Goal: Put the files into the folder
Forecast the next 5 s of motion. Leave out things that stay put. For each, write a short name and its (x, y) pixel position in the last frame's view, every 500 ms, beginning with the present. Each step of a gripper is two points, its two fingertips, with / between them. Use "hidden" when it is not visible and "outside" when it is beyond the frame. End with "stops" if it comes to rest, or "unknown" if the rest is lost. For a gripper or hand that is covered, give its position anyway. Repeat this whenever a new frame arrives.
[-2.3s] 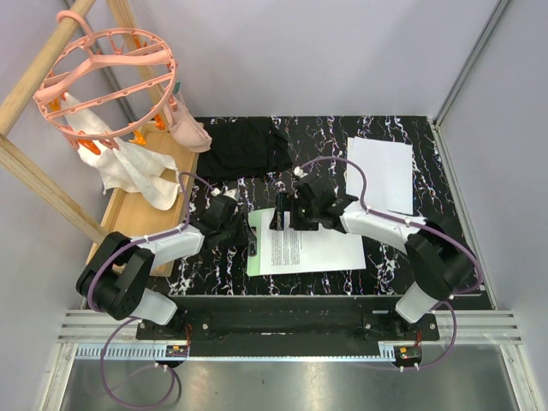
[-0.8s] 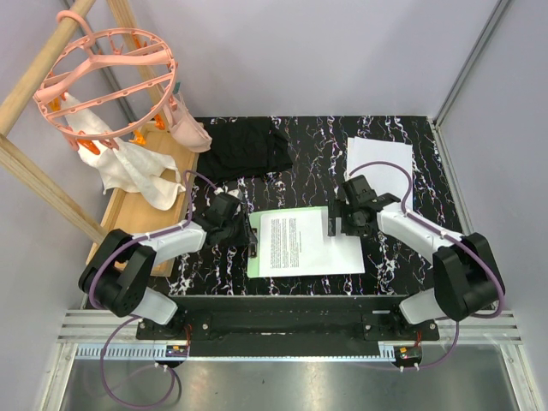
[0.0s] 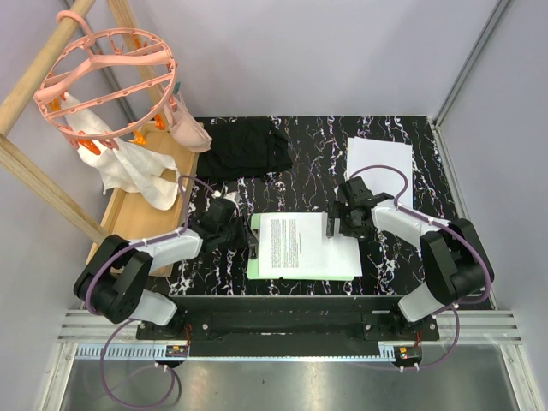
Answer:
white sheet with short text block: (308, 245) (307, 244) (306, 243) (302, 241) (297, 241) stops
robot's left gripper: (251, 242)/(257, 241) (255, 242)/(260, 240) (254, 241)/(260, 240) (251, 240)/(260, 238) (233, 229)/(253, 227) (319, 170)/(334, 172) (369, 184)/(377, 182) (364, 192)/(369, 188) stops
robot's right gripper: (330, 236)/(357, 238) (329, 236)/(356, 238) (326, 234)/(352, 237) (324, 232)/(349, 235) (325, 222)/(352, 226) (386, 173)/(409, 188) (403, 183)/(424, 199) (398, 185)/(417, 201) (389, 180)/(406, 197) (394, 176)/(412, 193) (390, 186)/(413, 198)

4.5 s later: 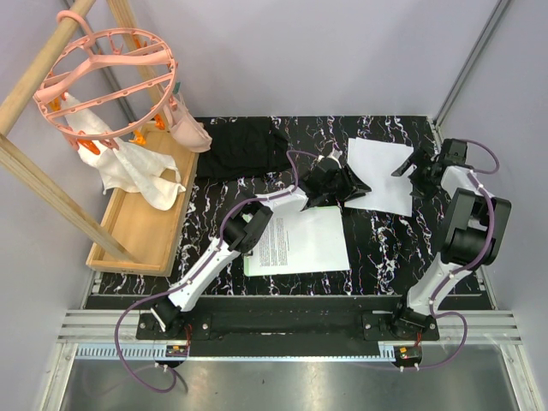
white sheet with full-page text: (379, 176) (380, 176) (380, 176) (380, 175) (379, 174) (377, 173) (372, 170) (369, 171) (367, 172) (365, 171) (363, 169)
white sheet with sparse text: (378, 176) (378, 176) (378, 176) (378, 175) (377, 174) (376, 173) (371, 171) (368, 172) (366, 173) (363, 172) (363, 170)
robot's right gripper: (394, 175)/(411, 193) (391, 186)/(414, 198) (381, 178)/(400, 193) (398, 190)/(422, 202) (388, 188)/(411, 200) (387, 176)/(404, 194) (387, 168)/(400, 186) (390, 164)/(405, 180) (394, 157)/(410, 172) (378, 160)/(399, 170) (370, 164)/(388, 178)

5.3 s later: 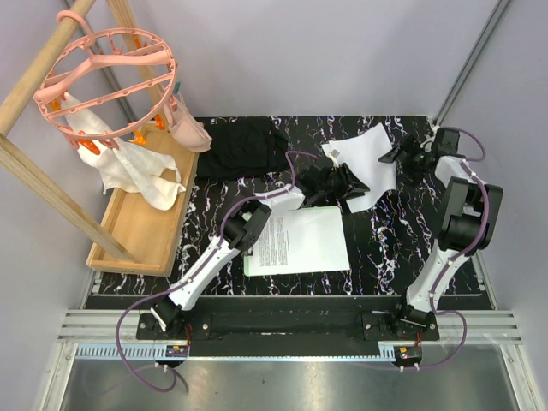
white sheet with full-page text: (364, 167) (365, 166) (366, 169) (368, 171) (363, 168) (335, 162) (307, 195) (298, 220) (294, 235) stops
robot's left gripper: (362, 192)/(367, 188) (362, 192)/(367, 188) (362, 192)/(367, 188) (362, 192)/(367, 188) (354, 190)/(366, 183) (295, 177)/(306, 178) (251, 209)/(265, 213) (265, 212)/(280, 200) (262, 208)/(278, 184) (274, 219)/(293, 198) (281, 218)/(283, 216)
robot's right gripper: (379, 161)/(394, 177) (381, 160)/(395, 176) (384, 152)/(398, 169) (382, 164)/(395, 182) (394, 166)/(394, 166) (346, 140)/(346, 140) (317, 183)/(317, 183) (309, 222)/(309, 222) (303, 231)/(303, 231) (301, 236)/(301, 236) (302, 236)/(303, 236)

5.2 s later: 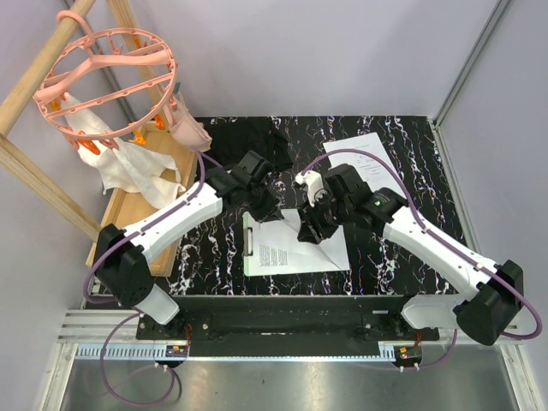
white sheet with full-page text: (296, 235) (294, 225) (300, 230) (290, 231) (289, 226) (291, 225) (300, 216) (300, 219) (293, 222) (294, 233) (303, 243)
robot's left gripper: (282, 216)/(282, 216) (295, 186)/(295, 186) (277, 241)/(277, 241) (270, 227)/(270, 227) (276, 225)/(276, 225) (277, 223)/(277, 223) (262, 238)/(276, 225) (217, 228)/(241, 220) (216, 226)/(240, 218) (228, 235)/(249, 232) (236, 234)/(255, 233)
robot's right gripper: (300, 239)/(306, 231) (328, 197)/(357, 192) (321, 230)/(347, 232) (305, 253)/(322, 267) (308, 241)/(314, 262) (315, 246)/(318, 259) (321, 232)/(321, 232) (315, 206)/(315, 206) (295, 205)/(295, 205) (321, 228)/(321, 228) (338, 228)/(338, 228)

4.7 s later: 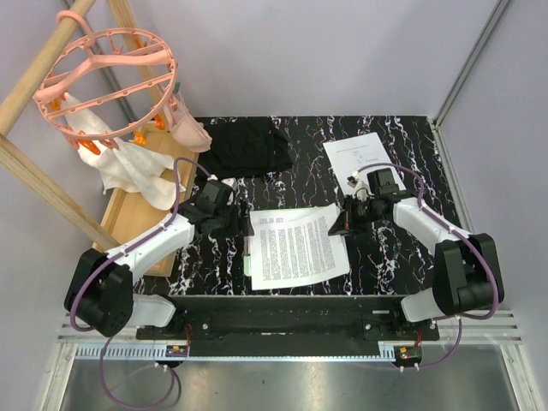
robot's left gripper: (233, 234)/(253, 232) (237, 239)/(253, 238) (244, 237)/(256, 237) (243, 239)/(252, 239) (246, 238)/(252, 239) (245, 238)/(252, 237) (248, 235)/(254, 234) stops
robot's right gripper: (331, 233)/(331, 233) (339, 227)/(339, 227) (338, 224)/(338, 224) (338, 225)/(338, 225) (337, 227)/(337, 227) (336, 233)/(336, 233) (339, 234)/(339, 234) (333, 230)/(340, 232) (334, 213)/(358, 217) (292, 222)/(307, 223) (282, 231)/(291, 231)

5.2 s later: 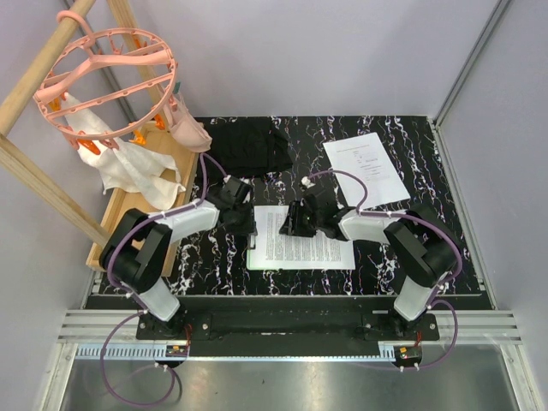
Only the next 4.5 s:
robot's left gripper: (250, 234)/(256, 233) (250, 234)/(256, 233) (250, 233)/(256, 233) (250, 233)/(256, 233) (250, 233)/(256, 233) (250, 233)/(256, 232) (254, 233)/(259, 232) (255, 233)/(260, 231) (253, 232)/(258, 231) (231, 232)/(254, 228)
robot's right gripper: (281, 232)/(290, 233) (272, 229)/(282, 230) (261, 228)/(270, 229) (261, 225)/(283, 228) (327, 222)/(352, 231) (335, 235)/(360, 243) (329, 228)/(353, 236) (323, 228)/(346, 235) stops

